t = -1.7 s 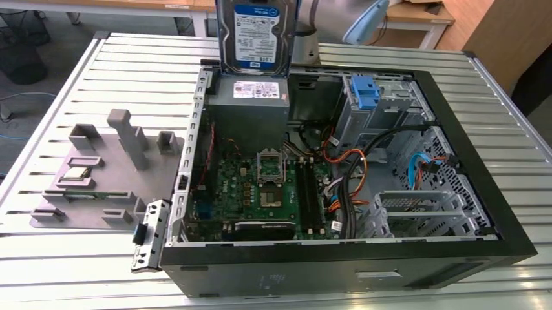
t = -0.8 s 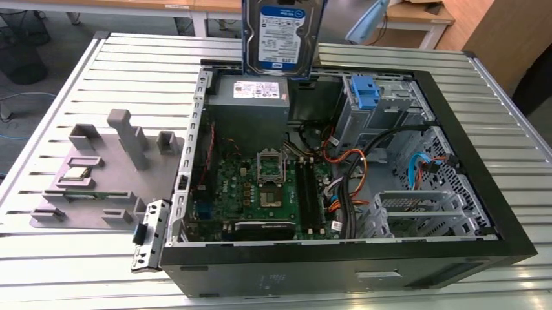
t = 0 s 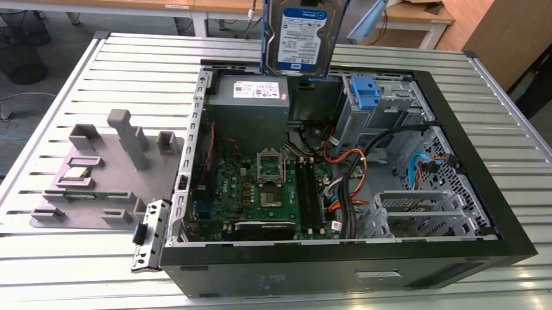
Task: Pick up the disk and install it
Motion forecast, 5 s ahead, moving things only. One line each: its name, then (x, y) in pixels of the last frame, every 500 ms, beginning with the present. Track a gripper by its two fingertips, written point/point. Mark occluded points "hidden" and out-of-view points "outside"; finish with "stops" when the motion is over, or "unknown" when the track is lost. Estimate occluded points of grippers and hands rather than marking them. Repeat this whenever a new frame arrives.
hard disk in blue caddy: (303, 31) (310, 31) (317, 32) (324, 32) (329, 33) (330, 35) (330, 37) (332, 41) (334, 44) (336, 48) (339, 53)
gripper: outside/(300, 4) outside/(315, 4) outside/(329, 4) outside/(331, 4) outside/(331, 5) outside/(332, 7) outside/(332, 9) (331, 1)/(334, 12) (333, 5)/(335, 16) (335, 9)/(337, 20) (337, 13)/(339, 25)

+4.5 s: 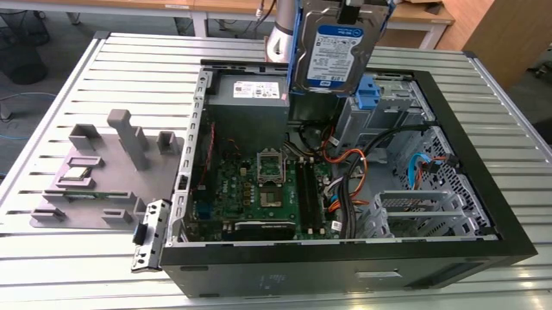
hard disk in blue caddy: (336, 48) (339, 53) (341, 58) (344, 64) (347, 70) (351, 77) (354, 84) (358, 90) (362, 99) (365, 108) (369, 116)
gripper: (335, 9)/(337, 20) (337, 13)/(339, 25) (339, 18)/(342, 31) (342, 24)/(345, 38) (345, 31)/(348, 45) (348, 38)/(352, 53) (352, 46)/(355, 61) (356, 54)/(359, 70) (360, 62)/(364, 79) (364, 71)/(368, 89) (369, 80)/(373, 100)

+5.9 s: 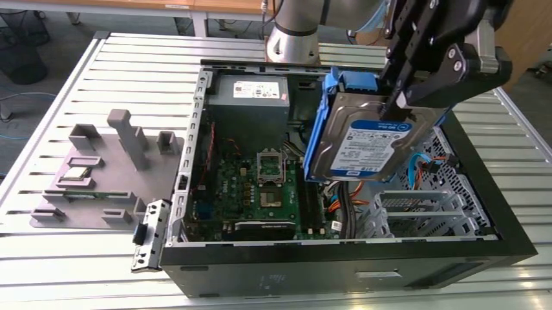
hard disk in blue caddy: (376, 131) (393, 132) (406, 135) (416, 139) (420, 141) (424, 143) (426, 145) (430, 146) (438, 147) (443, 148) (447, 150)
gripper: (377, 95)/(383, 115) (389, 96)/(396, 116) (415, 96)/(423, 117) (426, 103)/(434, 124) (434, 107)/(443, 129) (437, 108)/(446, 129) (438, 108)/(447, 130) (441, 109)/(451, 131) (451, 110)/(461, 131) (458, 111)/(470, 132) (462, 112)/(474, 133)

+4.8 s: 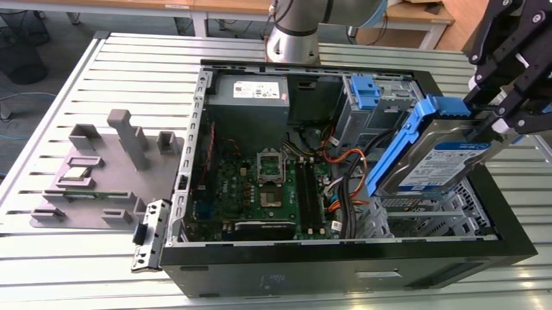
hard disk in blue caddy: (446, 149) (449, 150) (451, 152) (454, 153) (456, 155) (457, 156) (458, 158) (459, 159) (460, 161) (458, 163) (457, 165)
gripper: (461, 111)/(473, 133) (465, 112)/(477, 133) (470, 113)/(483, 134) (475, 115)/(488, 136) (475, 118)/(488, 139) (479, 119)/(492, 140) (483, 120)/(496, 141) (484, 122)/(497, 143) (486, 124)/(498, 146) (483, 128)/(496, 150) (483, 129)/(495, 150)

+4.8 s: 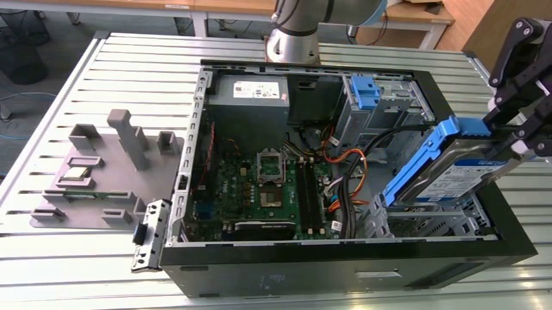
hard disk in blue caddy: (457, 164) (457, 165) (456, 166) (455, 166) (455, 167) (454, 167) (453, 169) (452, 170) (448, 173) (444, 176) (440, 180)
gripper: (483, 129)/(495, 150) (483, 129)/(495, 151) (481, 131)/(493, 152) (482, 131)/(494, 153) (481, 132)/(493, 154) (480, 133)/(492, 154) (480, 134)/(491, 155) (477, 137)/(489, 158) (473, 142)/(484, 163) (468, 148)/(478, 168) (464, 153)/(474, 174)

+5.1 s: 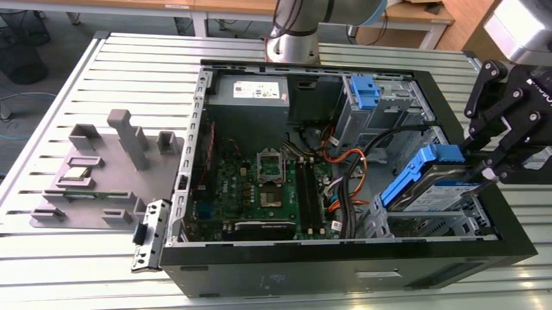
hard disk in blue caddy: (439, 181) (435, 185) (432, 187) (430, 189) (425, 195) (420, 201) (415, 207) (411, 213) stops
gripper: (463, 154)/(473, 175) (458, 159)/(468, 179) (454, 164)/(463, 184) (452, 167)/(461, 187) (452, 167)/(461, 187) (452, 167)/(461, 187) (451, 165)/(462, 189) stops

